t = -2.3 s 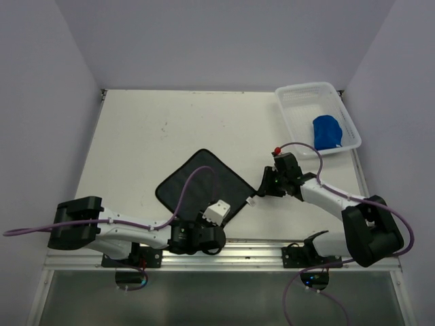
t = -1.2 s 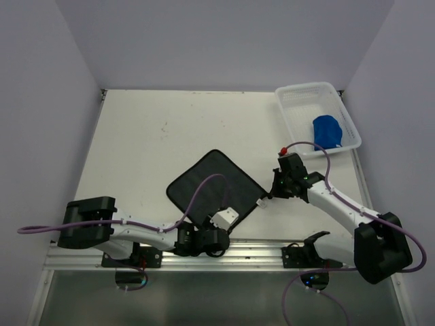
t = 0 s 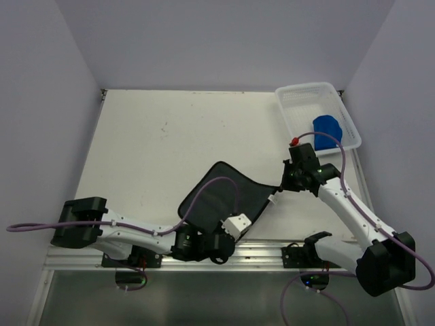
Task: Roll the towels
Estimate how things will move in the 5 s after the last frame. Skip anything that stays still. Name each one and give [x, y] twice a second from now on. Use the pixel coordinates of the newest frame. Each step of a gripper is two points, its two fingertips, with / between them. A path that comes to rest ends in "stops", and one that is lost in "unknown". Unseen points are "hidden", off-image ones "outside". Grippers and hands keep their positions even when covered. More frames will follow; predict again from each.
purple and black towel: [228, 201] [227, 205] [223, 204] [223, 202] [223, 200] [223, 199] [224, 198] [224, 198] [224, 198] [222, 198] [220, 197]
robot's left gripper: [233, 242]/[233, 242] [234, 239]/[235, 240] [216, 229]/[218, 230] [199, 225]/[201, 226] [187, 220]/[200, 225] [191, 209]/[200, 212] [197, 213]/[203, 215] [195, 214]/[203, 216] [196, 216]/[198, 216] [195, 215]/[195, 215] [195, 213]/[195, 213]
robot's right gripper: [282, 186]/[282, 186] [279, 173]/[279, 173] [259, 163]/[259, 163] [240, 158]/[240, 158] [234, 157]/[234, 157] [233, 155]/[233, 155] [232, 155]/[232, 155] [233, 156]/[233, 156] [233, 156]/[233, 156] [233, 156]/[233, 156] [223, 152]/[223, 152]

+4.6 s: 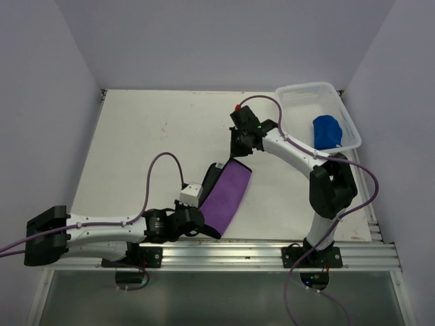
purple and black towel: [222, 198] [219, 196] [218, 197] [216, 198] [215, 198] [215, 198] [213, 197] [210, 195] [214, 189] [220, 182] [225, 178]
robot's left gripper: [196, 213]/[196, 213] [196, 215]/[196, 215] [189, 221]/[189, 221] [180, 219]/[193, 222] [181, 214]/[200, 218] [186, 210]/[205, 216] [189, 211]/[208, 217] [184, 215]/[203, 219] [204, 208]/[223, 210] [241, 207]/[257, 212] [211, 187]/[229, 190]
robot's right gripper: [232, 155]/[232, 155] [221, 153]/[221, 153] [213, 155]/[213, 155] [205, 155]/[219, 153] [226, 160]/[239, 159] [228, 183]/[239, 182] [224, 185]/[233, 184] [216, 178]/[225, 176] [201, 162]/[216, 157] [264, 158]/[279, 159] [256, 191]/[268, 197]

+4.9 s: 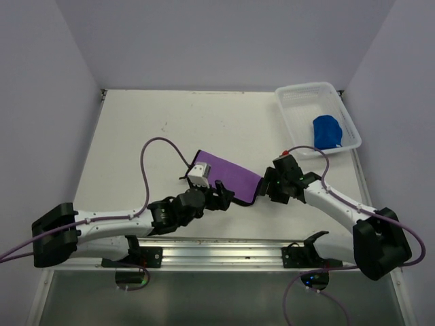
purple and black towel: [225, 178] [225, 178] [227, 179] [236, 185] [247, 191] [238, 184] [228, 183] [219, 184] [211, 190] [207, 193] [206, 193]
robot's left gripper: [216, 189]/[233, 193] [202, 189]/[220, 193] [197, 186]/[215, 188] [194, 184]/[213, 187] [198, 188]/[215, 191] [203, 186]/[220, 190] [204, 185]/[217, 188] [187, 179]/[201, 179] [183, 192]/[187, 191] [181, 192]/[183, 192] [181, 192]/[182, 192]
robot's right gripper: [258, 193]/[271, 198] [250, 189]/[260, 194] [254, 193]/[255, 193] [265, 196]/[265, 196] [279, 202]/[279, 202] [260, 180]/[260, 180] [233, 168]/[233, 168] [219, 169]/[219, 169] [205, 182]/[205, 182] [200, 191]/[200, 191] [190, 205]/[199, 198]

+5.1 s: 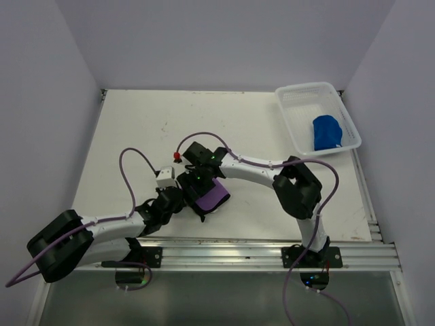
robot's left gripper: [181, 192]/[182, 192] [175, 189]/[180, 188] [185, 175]/[186, 175] [198, 182]/[198, 182] [198, 183]/[198, 183] [198, 183]/[198, 183] [198, 182]/[198, 182] [189, 170]/[189, 170] [206, 175]/[206, 175] [222, 169]/[222, 169] [215, 181]/[215, 181]
robot's right gripper: [190, 202]/[200, 195] [213, 167]/[223, 165] [216, 184]/[225, 183] [217, 190]/[227, 189] [221, 196]/[227, 196] [222, 198]/[223, 198] [226, 202]/[227, 202] [224, 203]/[224, 202] stops

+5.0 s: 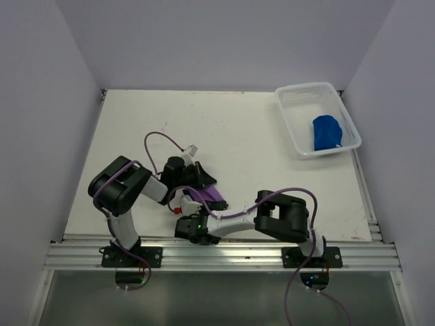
purple and black towel: [203, 199] [203, 200] [203, 201] [202, 201] [201, 202] [199, 202] [194, 206] [191, 208] [190, 209] [195, 207] [204, 203]
robot's left gripper: [215, 181]/[215, 181] [214, 180]/[214, 180] [211, 180]/[211, 180] [210, 180]/[210, 180] [210, 180]/[210, 180] [208, 181]/[208, 181] [198, 185]/[198, 185] [198, 185]/[198, 185] [198, 185]/[198, 185] [202, 178]/[205, 178] [210, 184]/[214, 183]
robot's right gripper: [222, 204]/[223, 201] [221, 204]/[231, 194] [228, 195]/[238, 195] [218, 194]/[226, 196] [208, 200]/[216, 202] [201, 202]/[212, 203] [200, 197]/[206, 202] [199, 202]/[205, 205] [199, 209]/[201, 209] [209, 210]/[210, 210] [222, 206]/[223, 205]

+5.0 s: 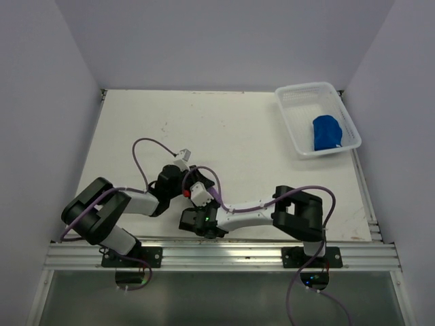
purple and black towel: [203, 203] [208, 205] [213, 206] [211, 206] [211, 206] [211, 210] [211, 212] [211, 213] [210, 213] [207, 214] [201, 218]
robot's left gripper: [209, 183]/[213, 183] [213, 182]/[217, 182] [221, 187]/[225, 187] [201, 177]/[206, 177] [220, 178]/[224, 179] [221, 189]/[224, 190] [215, 192]/[217, 192] [213, 192]/[215, 192] [211, 193]/[213, 193] [210, 193]/[212, 193] [205, 195]/[208, 195]
robot's right gripper: [221, 206]/[222, 205] [221, 208]/[222, 207] [220, 209]/[221, 208] [220, 210]/[220, 209] [220, 210]/[220, 209] [221, 211]/[222, 210] [220, 215]/[225, 206] [223, 207]/[235, 200] [220, 201]/[230, 201] [210, 207]/[219, 207] [200, 217]/[207, 216]

